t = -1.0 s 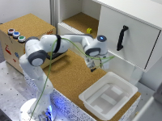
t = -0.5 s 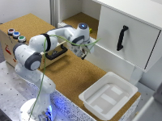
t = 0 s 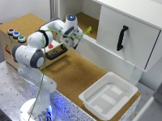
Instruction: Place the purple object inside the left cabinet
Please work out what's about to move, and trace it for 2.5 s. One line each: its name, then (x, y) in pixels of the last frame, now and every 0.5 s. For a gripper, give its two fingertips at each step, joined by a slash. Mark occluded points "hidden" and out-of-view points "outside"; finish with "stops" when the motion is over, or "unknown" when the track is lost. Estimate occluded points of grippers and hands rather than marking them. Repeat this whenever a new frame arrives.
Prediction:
purple cube: (77, 39) (72, 28) (74, 25) (77, 25) stops
gripper: (75, 37)/(72, 36) (71, 25)/(68, 23) (74, 23)/(72, 21) (79, 23)/(76, 21) (79, 21)/(75, 18) (75, 19)/(69, 15)

